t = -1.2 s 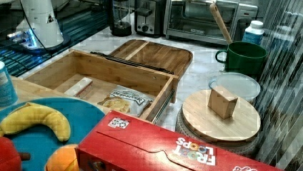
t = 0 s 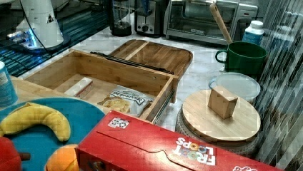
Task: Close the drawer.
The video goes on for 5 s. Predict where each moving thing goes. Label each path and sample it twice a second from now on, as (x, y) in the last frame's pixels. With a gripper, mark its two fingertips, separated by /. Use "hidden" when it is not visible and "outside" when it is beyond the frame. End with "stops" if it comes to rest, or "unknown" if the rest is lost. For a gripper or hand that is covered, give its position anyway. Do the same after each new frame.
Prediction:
wooden drawer with black handle: (107, 84) (107, 84) (107, 84) (107, 84) (107, 84) (105, 85) (103, 87) (99, 91) (93, 97) (89, 102) (89, 102)
robot gripper: (144, 16)/(146, 15) (143, 24)/(145, 23) (143, 33)/(144, 32) (144, 45)/(146, 44) (138, 59)/(140, 58) (133, 64)/(135, 63) (127, 69)/(129, 68) (118, 80)/(121, 79) (108, 95)/(110, 93) (99, 106)/(102, 104) (100, 107)/(103, 105)

